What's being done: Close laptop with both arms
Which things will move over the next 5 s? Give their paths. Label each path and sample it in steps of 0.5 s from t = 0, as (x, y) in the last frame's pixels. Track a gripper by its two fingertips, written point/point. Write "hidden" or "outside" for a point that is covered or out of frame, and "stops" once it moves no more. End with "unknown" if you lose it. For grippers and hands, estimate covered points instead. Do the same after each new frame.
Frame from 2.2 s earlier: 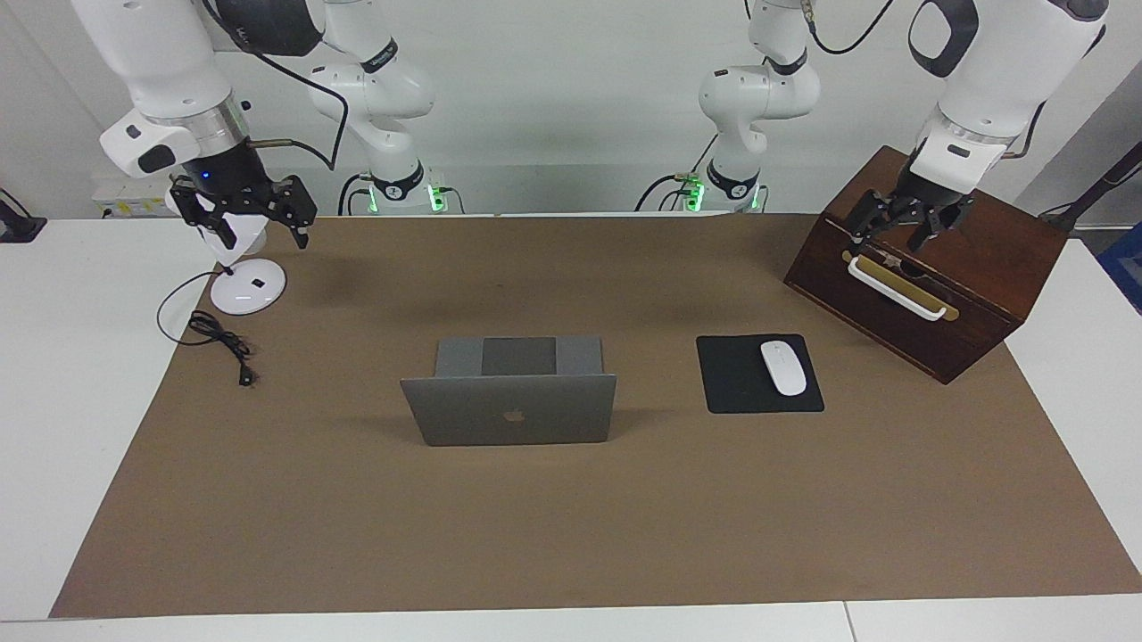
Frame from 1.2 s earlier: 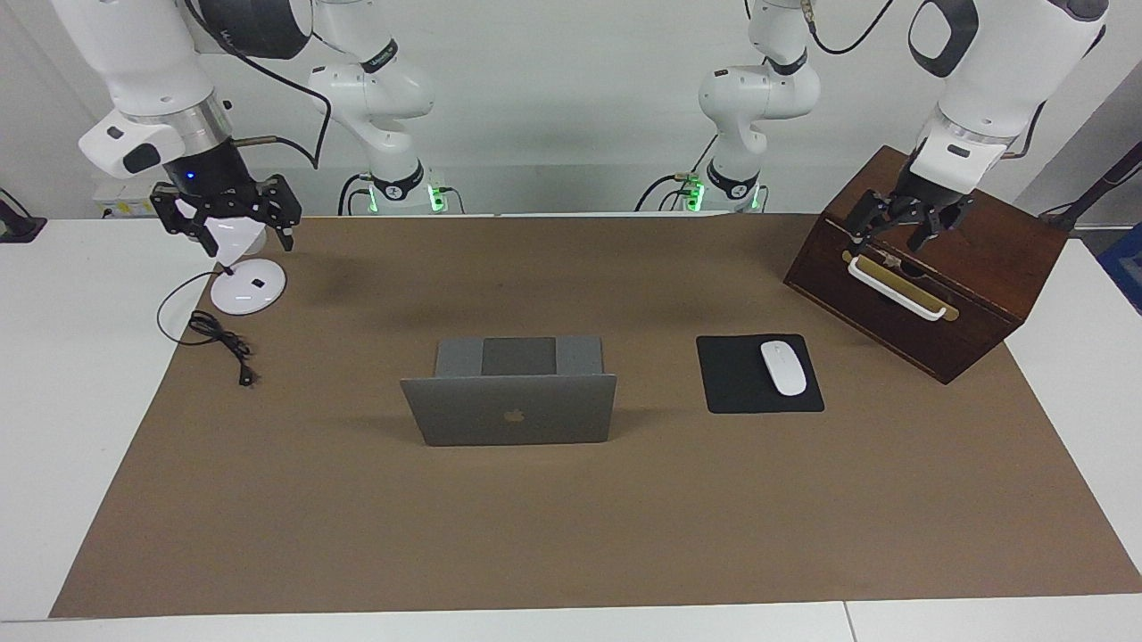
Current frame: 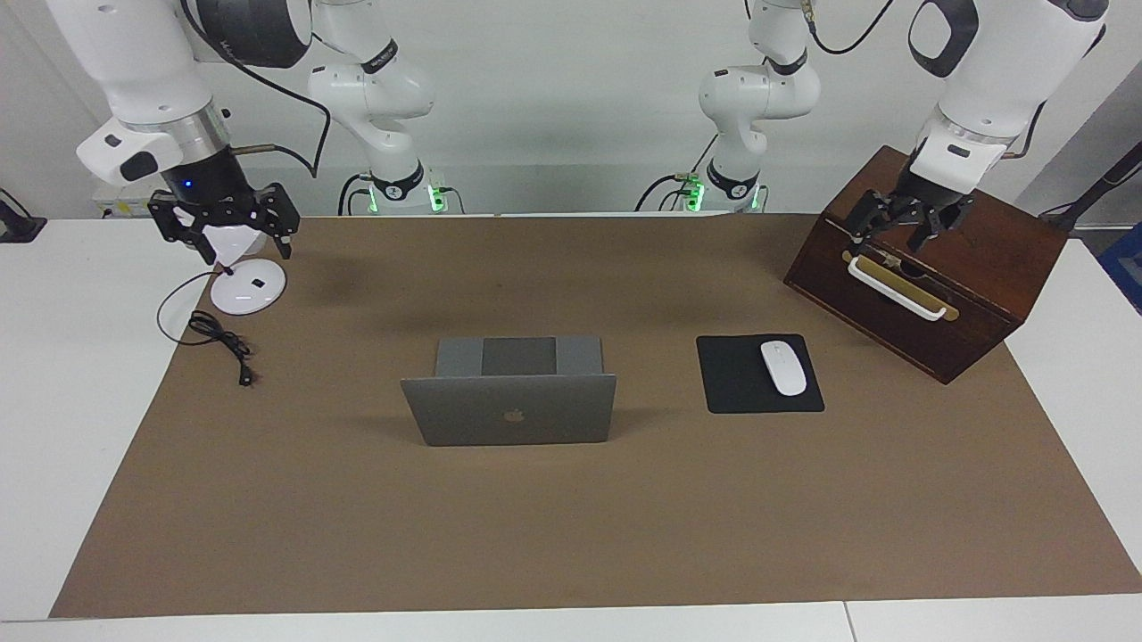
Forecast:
robot's left gripper: (857, 251)/(912, 246) (857, 251)/(912, 246) (858, 251)/(912, 246) (857, 251)/(912, 246) (878, 261)/(901, 259) (902, 265)/(902, 265) (878, 285)/(878, 285) (804, 301)/(805, 301) (742, 304)/(742, 304) (697, 311)/(697, 311) (655, 330)/(655, 331)
robot's right gripper: (214, 260)/(284, 256) (211, 268)/(282, 264) (201, 286)/(275, 281) (218, 333)/(282, 326) (262, 400)/(320, 391) (336, 453)/(416, 439) (387, 468)/(435, 460) (444, 471)/(445, 471) (453, 456)/(454, 456) (462, 441)/(462, 441) (463, 420)/(463, 420)

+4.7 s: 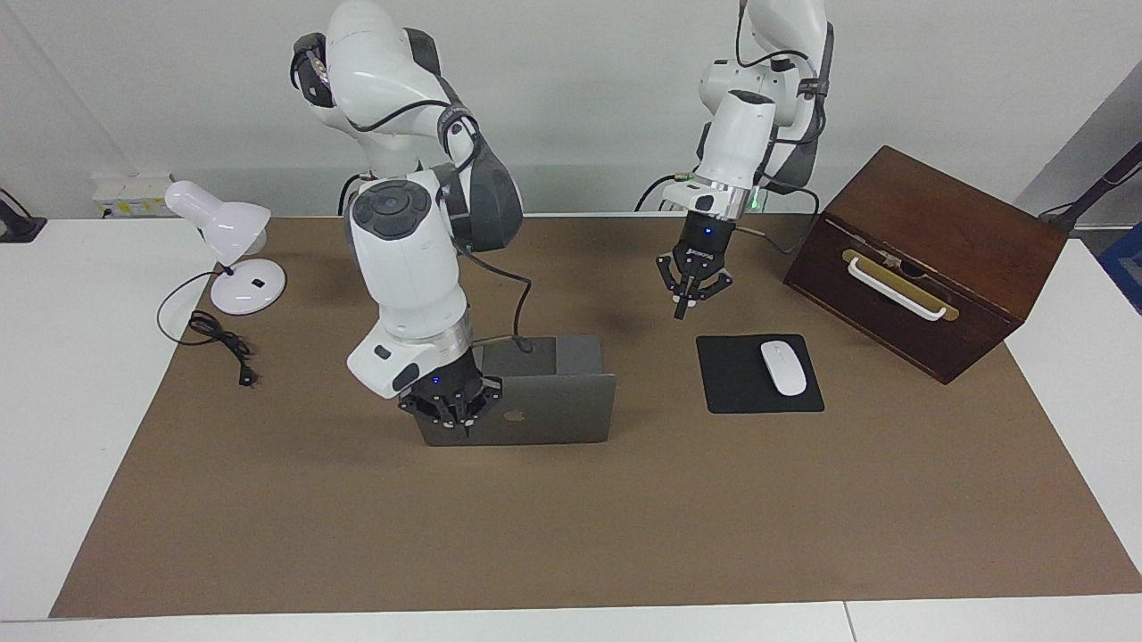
robot's left gripper: (680, 318)/(680, 318) (647, 333)/(648, 333) (621, 343)/(621, 343) (600, 350)/(600, 350) stops
robot's right gripper: (462, 434)/(463, 434) (463, 415)/(464, 415) (458, 396)/(458, 396) (454, 390)/(455, 390) (455, 378)/(456, 378) (457, 365)/(457, 365) (480, 368)/(480, 368) (488, 396)/(489, 396) (501, 393)/(501, 393) (507, 396)/(507, 396) (510, 398)/(510, 398)

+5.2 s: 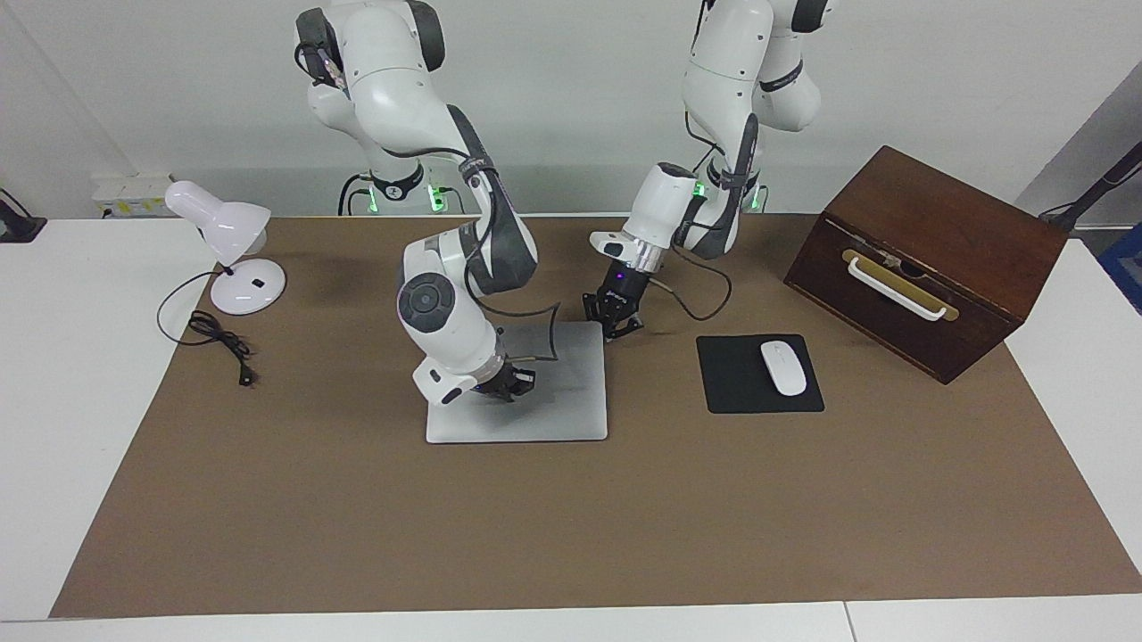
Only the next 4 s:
robot's left gripper: (594, 353)/(595, 353) (594, 353)/(595, 353) (595, 353)/(595, 353) (597, 354)/(597, 354) (597, 354)/(597, 354) (603, 352)/(604, 352) (616, 339)/(616, 339) (643, 316)/(644, 316) (679, 298)/(679, 298)
robot's right gripper: (511, 398)/(511, 398) (506, 394)/(507, 394) (401, 346)/(440, 347) (217, 277)/(287, 274) (189, 210)/(259, 206) (194, 214)/(263, 210) (190, 212)/(258, 209) stops

